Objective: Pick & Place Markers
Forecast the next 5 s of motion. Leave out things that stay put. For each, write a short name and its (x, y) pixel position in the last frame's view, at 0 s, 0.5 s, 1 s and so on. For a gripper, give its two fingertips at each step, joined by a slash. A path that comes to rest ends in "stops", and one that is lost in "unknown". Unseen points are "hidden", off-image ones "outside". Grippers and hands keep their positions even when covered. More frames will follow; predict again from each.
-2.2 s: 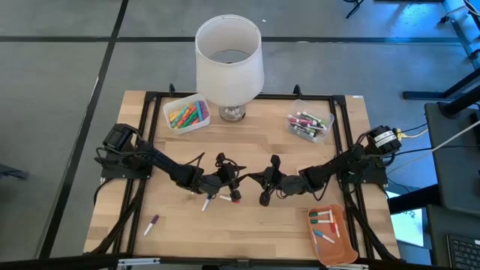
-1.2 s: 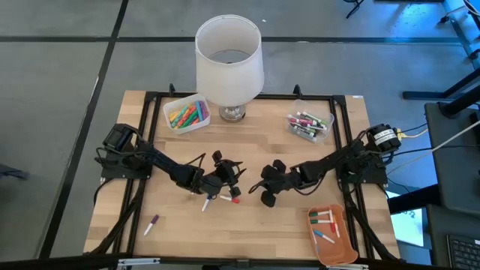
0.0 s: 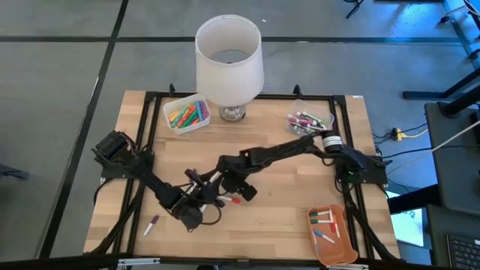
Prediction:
red-capped marker: (229, 199) (229, 199) (229, 199) (229, 199) (229, 199) (229, 198) (229, 196) (229, 194) (232, 188) (237, 179) (243, 171)
robot's left gripper: (219, 168)/(224, 173) (219, 171)/(223, 175) (224, 169)/(228, 174) (232, 173)/(235, 178) (237, 187)/(237, 193) (229, 202)/(229, 208) (230, 197)/(229, 203) (226, 191)/(226, 194) (231, 181)/(231, 183) (239, 171)/(240, 173) (242, 169)/(243, 170)
robot's right gripper: (231, 193)/(225, 186) (237, 184)/(236, 182) (243, 187)/(242, 185) (252, 175)/(252, 173) (289, 177)/(289, 176) (322, 213)/(323, 211) (318, 224)/(321, 216) (308, 221)/(310, 213) (288, 198)/(290, 189) (265, 187)/(267, 180) (258, 171)/(261, 165)

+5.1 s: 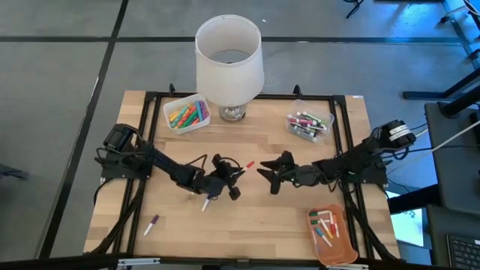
red-capped marker: (244, 170) (252, 170) (260, 170) hidden hidden hidden hidden hidden hidden hidden (320, 232)
dark blue-capped marker: hidden hidden hidden hidden hidden hidden hidden hidden hidden (216, 182) (229, 179)
robot's left gripper: (243, 169)/(244, 171) (246, 171)/(247, 173) (246, 173)/(247, 176) (237, 172)/(239, 177) (237, 175)/(239, 180) (237, 176)/(239, 181) (237, 175)/(239, 180) (225, 171)/(227, 176) (214, 173)/(216, 176) (212, 175)/(213, 177) (230, 174)/(230, 176)
robot's right gripper: (257, 170)/(261, 164) (248, 166)/(251, 160) (247, 170)/(248, 168) (261, 171)/(262, 168) (282, 193)/(283, 190) (314, 218)/(315, 215) (322, 230)/(324, 222) (313, 222)/(315, 212) (311, 220)/(313, 211) (310, 219)/(312, 210) (281, 195)/(285, 186)

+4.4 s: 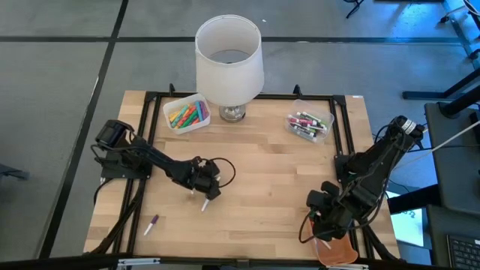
dark blue-capped marker: (213, 183) (227, 179) (236, 179) (239, 182) (242, 186) (242, 187) hidden hidden hidden (319, 232) (319, 232)
robot's left gripper: (212, 175)/(214, 178) (224, 174)/(225, 175) (247, 176)/(248, 178) (250, 178)/(250, 179) (249, 184)/(249, 186) (247, 188)/(247, 193) (230, 184)/(232, 190) (229, 182)/(231, 188) (226, 181)/(229, 186) (209, 205)/(210, 210) (170, 221)/(174, 224)
robot's right gripper: (310, 220)/(312, 210) (289, 198)/(292, 188) (264, 186)/(266, 178) (249, 186)/(250, 176) (235, 191)/(235, 181) (247, 190)/(248, 188) (294, 216)/(294, 214) (325, 232)/(327, 226) (312, 227)/(309, 214) (289, 200)/(286, 188) (289, 194)/(288, 183)

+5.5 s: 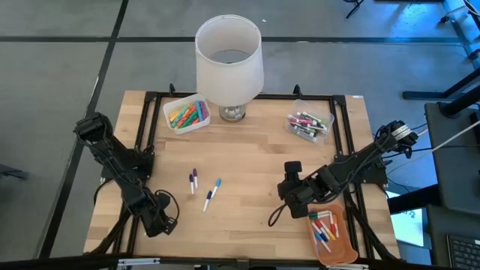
purple-capped marker: hidden hidden hidden (151, 225) hidden hidden hidden hidden (251, 182) (260, 199) (267, 210)
robot's left gripper: (157, 225)/(161, 227) (155, 231)/(158, 233) (150, 220)/(154, 222) (153, 217)/(158, 221) (182, 207)/(183, 209) (218, 177)/(219, 178) (244, 175)/(245, 176) (246, 183)/(247, 185) (234, 169)/(237, 174) (237, 174)/(240, 178) (236, 182)/(239, 186)
robot's right gripper: (283, 195)/(281, 184) (282, 195)/(281, 184) (276, 195)/(274, 183) (275, 193)/(273, 181) (273, 193)/(271, 182) (250, 189)/(249, 178) (240, 190)/(239, 180) (239, 187)/(239, 183) (246, 186)/(246, 184) (253, 200)/(253, 198) (260, 215)/(260, 213)

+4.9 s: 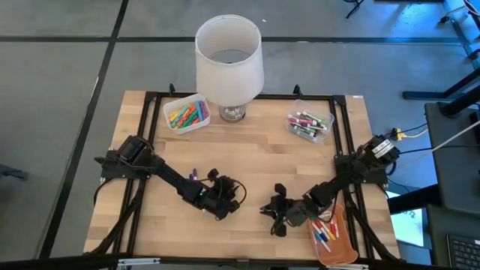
light blue-capped marker: hidden hidden hidden hidden hidden hidden hidden (233, 195) (246, 208) (246, 218) (246, 218)
dark blue-capped marker: (207, 201) hidden hidden hidden hidden hidden hidden hidden (242, 206) (243, 217) (243, 217)
robot's left gripper: (236, 181)/(239, 186) (235, 183)/(238, 187) (234, 187)/(237, 191) (235, 186)/(238, 190) (226, 184)/(229, 188) (218, 180)/(221, 184) (217, 181)/(221, 186) (240, 187)/(241, 189) (254, 206)/(255, 208) (254, 217)/(253, 220) (253, 217)/(253, 220)
robot's right gripper: (260, 211)/(260, 209) (273, 209)/(273, 207) (303, 211)/(304, 209) (319, 226)/(321, 220) (313, 224)/(316, 214) (311, 221)/(314, 212) (306, 221)/(310, 211) (278, 206)/(282, 197) (265, 209)/(269, 200) (260, 220)/(261, 210) (255, 224)/(254, 215)

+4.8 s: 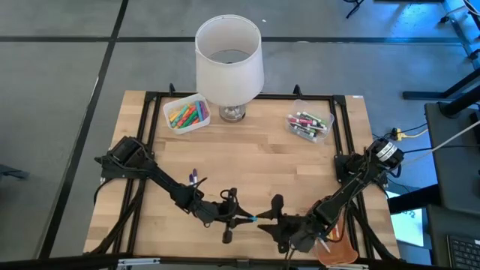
light blue-capped marker: (246, 218) (245, 218) (245, 218) (245, 218) (245, 217) (245, 218) (245, 218) (257, 216) (269, 214) hidden hidden
robot's left gripper: (254, 217)/(253, 220) (253, 217)/(253, 220) (253, 217)/(252, 220) (252, 217)/(252, 220) (252, 217)/(252, 220) (252, 219)/(252, 222) (252, 219)/(252, 222) (252, 216)/(252, 220) (248, 207)/(249, 216) (244, 196)/(247, 204) (237, 190)/(241, 198)
robot's right gripper: (257, 225)/(256, 216) (254, 223)/(253, 217) (251, 220)/(250, 216) (251, 220)/(250, 216) (252, 221)/(251, 214) (252, 219)/(251, 216) (252, 219)/(251, 216) (254, 217)/(254, 214) (287, 218)/(287, 215) (333, 237)/(332, 232) (331, 236)/(332, 228)

